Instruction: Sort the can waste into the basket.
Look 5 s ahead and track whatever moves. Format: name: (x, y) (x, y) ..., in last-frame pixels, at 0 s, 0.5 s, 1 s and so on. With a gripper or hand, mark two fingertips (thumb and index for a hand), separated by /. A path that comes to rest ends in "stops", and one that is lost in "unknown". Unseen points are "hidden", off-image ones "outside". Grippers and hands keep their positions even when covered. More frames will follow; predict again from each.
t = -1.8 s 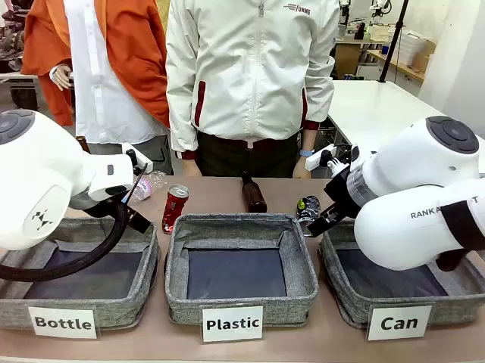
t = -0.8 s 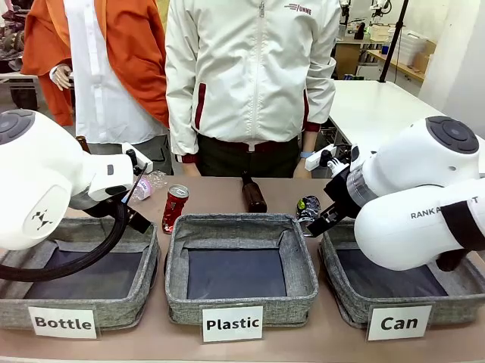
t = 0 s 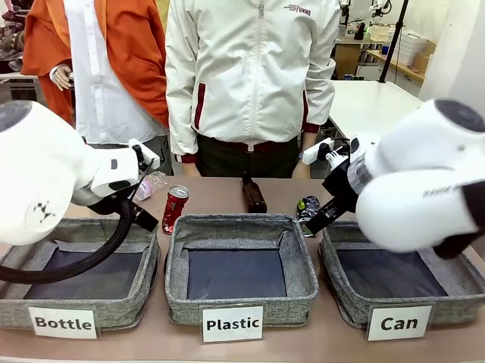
large clear plastic bottle: hidden (377, 186) (377, 186) (377, 186) (377, 186) (377, 186) (352, 170) (298, 156) (268, 211) (245, 282) (245, 282)
hand on the left: (202, 186)/(196, 196) (202, 186)/(196, 196) (201, 186)/(195, 196) (201, 186)/(195, 195) (201, 185)/(195, 195) (201, 185)/(195, 194) (200, 182)/(194, 192) (199, 181)/(193, 191) (204, 179)/(199, 189) (211, 176)/(206, 186) (206, 178)/(200, 188)
hand on the right: (292, 186)/(298, 197) (291, 186)/(297, 197) (291, 186)/(297, 197) (307, 179)/(320, 193) (324, 171)/(343, 189) (340, 164)/(365, 185) (334, 158)/(355, 183) (308, 139)/(292, 172) (299, 157)/(267, 181) (295, 185)/(255, 195) (292, 183)/(271, 193)
robot's left gripper: (152, 229)/(125, 212) (118, 214)/(113, 201) outside outside outside outside stops
robot's right gripper: (332, 210)/(307, 229) (393, 197)/(379, 195) outside outside outside outside (469, 178)/(453, 153) outside outside (462, 178)/(437, 163) (465, 184)/(440, 169)

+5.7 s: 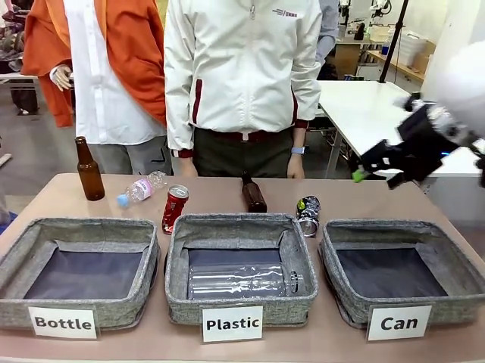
brown glass bottle: (253, 194) (253, 194) (253, 194) (253, 194) (253, 194) (253, 194) (252, 190) (246, 170) (240, 150) (235, 130) (210, 149)
hand on the left: (198, 181)/(192, 191) (193, 181)/(187, 191) (191, 182)/(185, 192) (193, 183)/(187, 193) (194, 181)/(188, 191) (196, 180)/(190, 190) (199, 175)/(193, 185) (207, 160)/(205, 171) (215, 144)/(217, 156) (223, 128)/(229, 141) (222, 130)/(226, 142)
hand on the right: (287, 180)/(293, 190) (284, 181)/(290, 191) (283, 184)/(289, 194) (281, 185)/(287, 195) (267, 190)/(273, 199) (252, 195)/(259, 204) (240, 196)/(246, 204) (241, 175)/(238, 186) (242, 155)/(231, 167) (242, 135)/(224, 149) (248, 140)/(233, 153)
robot's right gripper: (388, 187)/(356, 178) (367, 188)/(334, 181) (346, 194)/(310, 182) (329, 204)/(296, 196) (327, 218)/(297, 211) (327, 211)/(298, 201) (337, 206)/(309, 191) (412, 183)/(398, 153) (435, 208)/(428, 177) (422, 203)/(413, 174) (368, 193)/(342, 174)

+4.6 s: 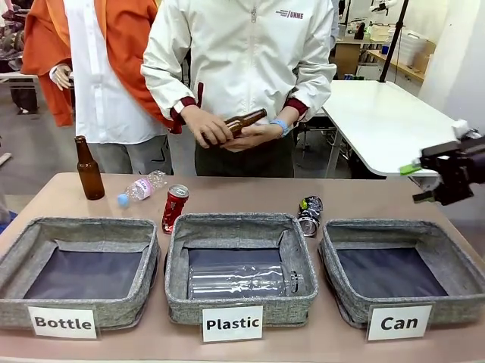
brown glass bottle: (233, 126) (204, 155) (174, 183) (145, 211) (115, 240) (92, 262) stops
crushed black soda can: (310, 216) (310, 216) (310, 216) (310, 216) (310, 216) (310, 216) (310, 216) (310, 213) (311, 203) (340, 181) (412, 203)
hand on the left: (225, 125)/(231, 138) (221, 131)/(225, 143) (216, 137)/(219, 148) (212, 143)/(214, 153) (207, 149)/(208, 157) (200, 159)/(199, 167) (185, 184)/(180, 193) (183, 186)/(178, 196) (184, 188)/(179, 198) (188, 186)/(182, 196) (206, 165)/(203, 177)
hand on the right: (242, 131)/(223, 145) (250, 142)/(235, 155) (257, 153)/(247, 166) (264, 164)/(260, 176) (271, 176)/(272, 186) (276, 184)/(281, 194) (274, 182)/(280, 192) (274, 182)/(280, 192) (276, 183)/(282, 193) (279, 185)/(285, 195) (287, 189)/(293, 198)
robot's right gripper: (414, 200)/(402, 172) (363, 193)/(335, 176) (359, 194)/(328, 180) (340, 195)/(308, 182) (328, 206)/(296, 197) (325, 217)/(295, 208) (321, 220)/(299, 212) (312, 220)/(304, 217) (310, 219)/(305, 218) (322, 186)/(322, 186) (419, 234)/(419, 234)

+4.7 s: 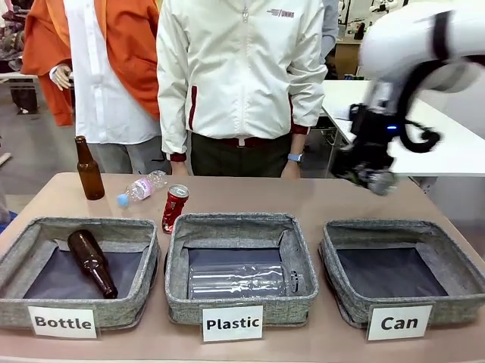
crushed black soda can: (367, 176) (443, 220) (432, 225) (417, 246) (403, 266) (391, 283) stops
small plastic bottle with blue cap: (142, 188) (142, 188) (141, 190) (171, 175) (201, 160) (227, 158) (237, 212) (245, 255) stops
hand on the left: (190, 185)/(185, 194) (217, 151)/(215, 166) (161, 194)/(127, 191) (185, 171)/(167, 175) (209, 147)/(207, 160) (229, 132)/(236, 153) (235, 148)/(220, 178) (236, 163)/(206, 198) (216, 171)/(196, 195) (195, 180)/(187, 192) (190, 185)/(184, 194)
hand on the right: (280, 187)/(286, 197) (292, 190)/(298, 200) (296, 188)/(302, 198) (296, 188)/(302, 198) (296, 188)/(302, 198) (296, 188)/(302, 198) (297, 187)/(303, 197) (295, 187)/(301, 196) (287, 185)/(293, 195) (278, 184)/(284, 194) (275, 185)/(281, 195)
robot's left gripper: outside outside outside outside outside outside outside outside outside outside outside/(3, 205)
robot's right gripper: (359, 197)/(359, 197) (421, 241)/(421, 241) (410, 239)/(411, 249) (406, 240)/(408, 252) (402, 233)/(403, 250) (407, 221)/(406, 203) (434, 190)/(458, 147) (429, 192)/(450, 149) stops

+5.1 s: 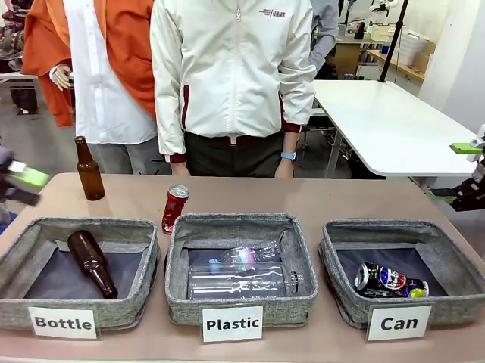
brown glass bottle: (89, 170) (89, 170) (89, 170) (89, 170) (89, 170) (96, 168) (136, 159) (151, 179) (137, 220) (123, 261) (130, 259)
hand on the left: (190, 185)/(184, 195) (186, 188)/(180, 197) (193, 186)/(187, 196) (158, 173)/(142, 175) (123, 160)/(97, 154) (110, 170)/(93, 161) (139, 157)/(125, 165) (156, 169)/(138, 190) (147, 209)/(122, 229) (139, 250)/(106, 269) (139, 240)/(120, 259)
hand on the right: (274, 185)/(280, 195) (277, 185)/(283, 195) (279, 188)/(285, 198) (284, 190)/(290, 200) (289, 191)/(295, 201) (289, 190)/(295, 200) (288, 190)/(294, 199) (288, 188)/(294, 198) (290, 184)/(296, 194) stops
robot's left gripper: (35, 183)/(33, 201) (23, 184)/(24, 204) (60, 186)/(58, 176) (104, 198)/(103, 178) (115, 197)/(115, 187) outside outside outside outside outside outside

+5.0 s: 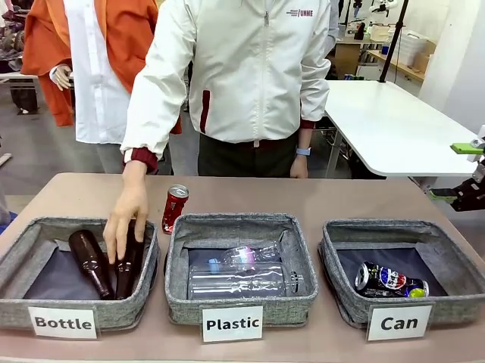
hand on the left: (139, 240)/(120, 259) (158, 171)/(154, 180) (185, 183)/(180, 192) (185, 187)/(179, 196) (186, 191)/(181, 200) (194, 189)/(189, 199) (206, 186)/(200, 196) (217, 184)/(211, 194) (206, 184)/(200, 194) (199, 186)/(193, 196) (199, 186)/(192, 196)
hand on the right: (290, 181)/(296, 191) (278, 189)/(284, 199) (271, 189)/(277, 199) (275, 192)/(281, 201) (278, 191)/(284, 201) (284, 189)/(290, 199) (293, 191)/(299, 201) (305, 194)/(311, 204) (292, 195)/(298, 205) (290, 193)/(296, 203) (293, 191)/(299, 200)
robot's left gripper: outside outside (82, 179)/(69, 162) (104, 192)/(102, 175) (99, 193)/(97, 175) (114, 202)/(128, 183) (134, 208)/(151, 187) (153, 212)/(170, 192) (161, 215)/(178, 197) (168, 216)/(185, 199) (169, 219)/(187, 202)

